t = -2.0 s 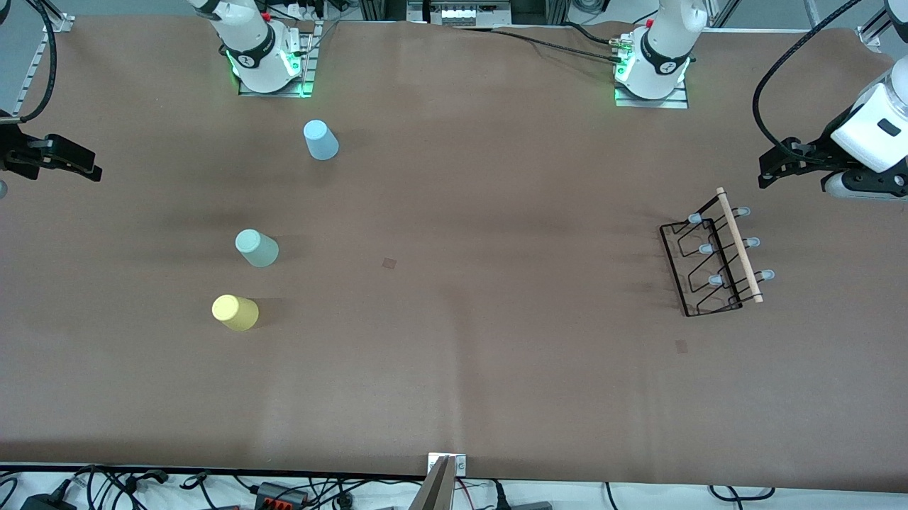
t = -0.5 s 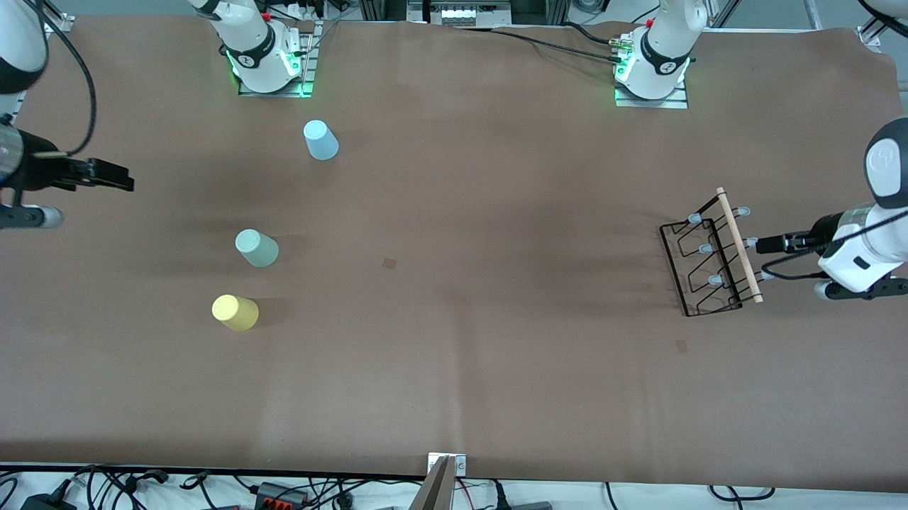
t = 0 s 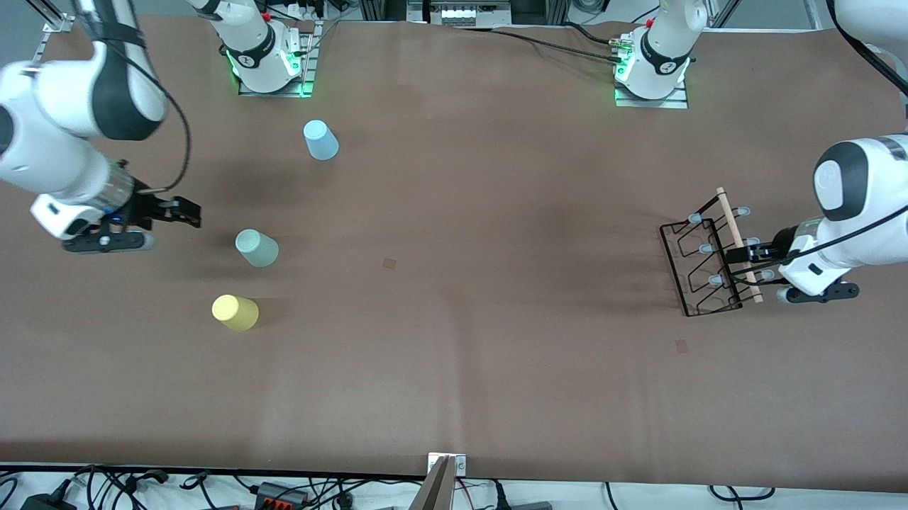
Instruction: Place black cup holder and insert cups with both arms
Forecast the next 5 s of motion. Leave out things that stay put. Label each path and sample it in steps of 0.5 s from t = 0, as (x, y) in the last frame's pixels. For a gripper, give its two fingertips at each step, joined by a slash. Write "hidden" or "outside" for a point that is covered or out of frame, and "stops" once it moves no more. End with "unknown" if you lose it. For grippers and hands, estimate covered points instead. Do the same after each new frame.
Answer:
black wire cup holder with wooden handle: (712, 258) (712, 258) (712, 258) (655, 248) (585, 235) (516, 223) (496, 224) (477, 226) (468, 227) stops
pale green cup: (257, 248) (257, 248) (257, 248) (257, 248) (257, 248) (257, 248) (257, 248) (257, 248) (260, 243) (265, 234) (276, 222)
robot's left gripper: (730, 258)/(770, 254) (728, 254)/(750, 251) (734, 253)/(741, 252) (736, 255)/(743, 255) (652, 236)/(660, 238) (525, 212)/(533, 214) (475, 208)/(482, 209) (464, 215)/(471, 215) (461, 216)/(474, 217) (450, 219)/(491, 221) (529, 215)/(578, 219)
robot's right gripper: (150, 226)/(195, 223) (196, 238)/(238, 234) (211, 252)/(251, 247) (223, 251)/(261, 248) (229, 246)/(266, 243) (232, 242)/(269, 239) (237, 241)/(267, 240) (240, 242)/(265, 240) (238, 245)/(263, 243) (219, 238)/(246, 236) (257, 208)/(286, 209)

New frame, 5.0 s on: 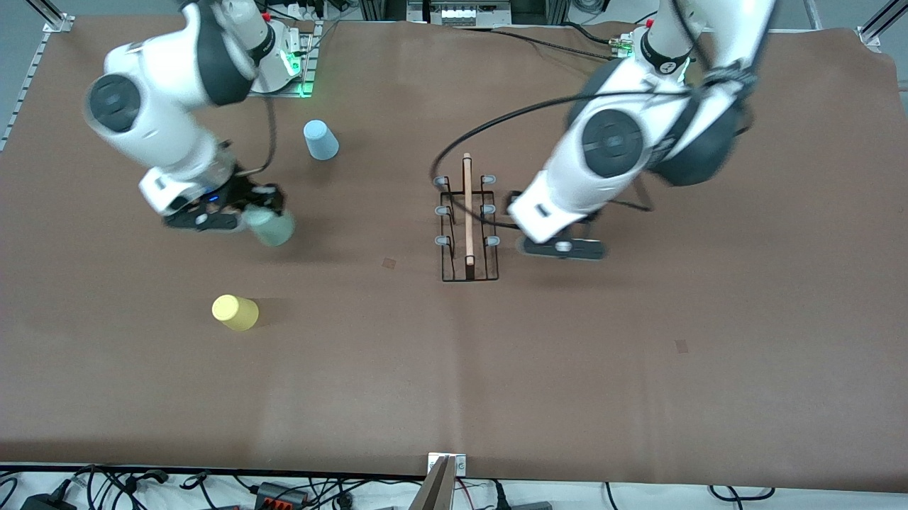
pale green cup: (270, 225) (348, 184) (405, 164) (424, 172) (434, 176) (438, 182) (442, 189) stops
robot's left gripper: (519, 214)/(567, 218) (637, 217)/(691, 224) (766, 215)/(827, 219) (774, 183)/(832, 186) (764, 180)/(821, 184) stops
robot's right gripper: (249, 212)/(278, 212) (343, 159)/(372, 165) (393, 145)/(420, 151) (411, 156)/(438, 162) (419, 158)/(445, 164) (428, 163)/(454, 168) (425, 163)/(458, 170) (406, 177)/(446, 185) (290, 240)/(333, 243) (196, 275)/(238, 271) (205, 293)/(243, 288)

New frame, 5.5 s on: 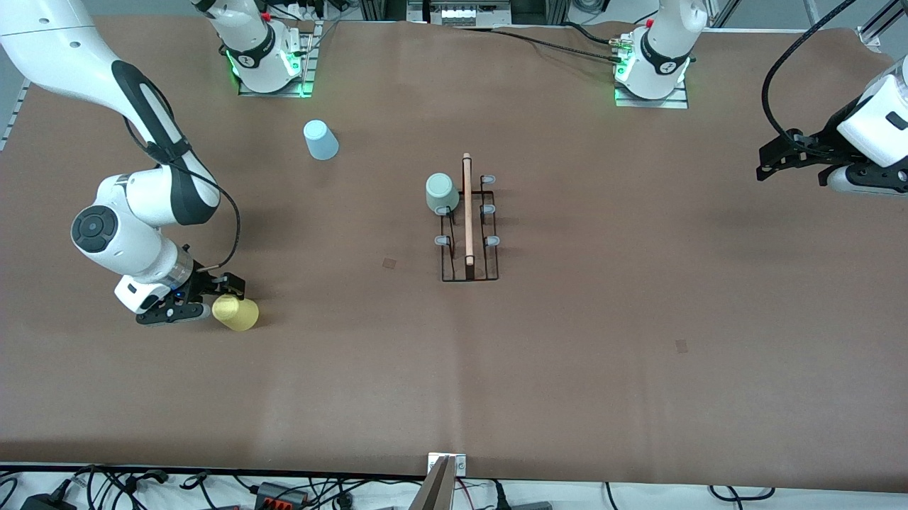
yellow cup: (236, 312) (236, 312) (236, 312) (243, 309) (281, 295) (319, 280) (380, 254) (435, 238) (444, 238) (443, 249) (445, 245)
robot's right gripper: (201, 302)/(239, 297) (205, 306)/(243, 301) (204, 310)/(243, 305) (215, 311)/(243, 307) (213, 316)/(240, 311) (258, 289)/(288, 288) (369, 238)/(398, 241) (418, 226)/(447, 229) (426, 228)/(454, 231) (424, 228)/(459, 231) (382, 239)/(426, 246)

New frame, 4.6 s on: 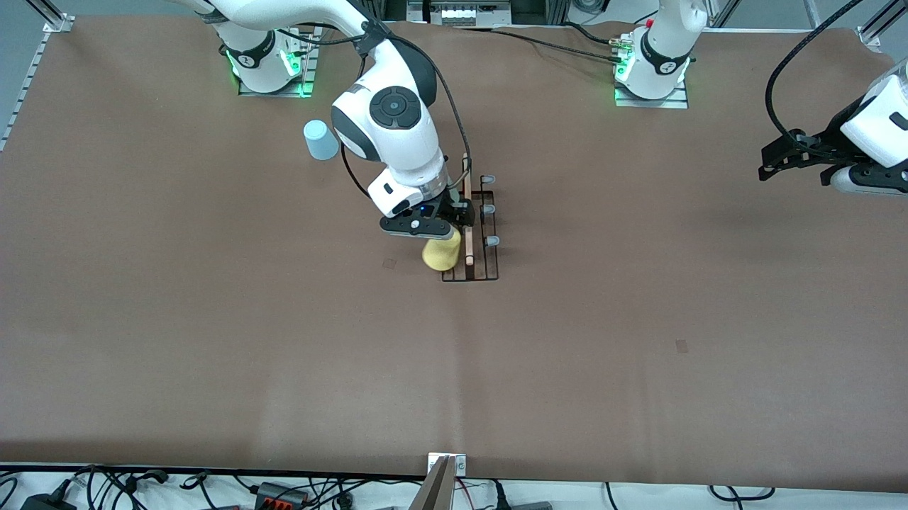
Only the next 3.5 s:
robot's right gripper: (423, 228)/(460, 232) (370, 239)/(415, 246) (206, 216)/(256, 228) (51, 182)/(103, 198) (7, 156)/(63, 169) (7, 159)/(63, 169) (4, 164)/(64, 165) (31, 174)/(90, 174)

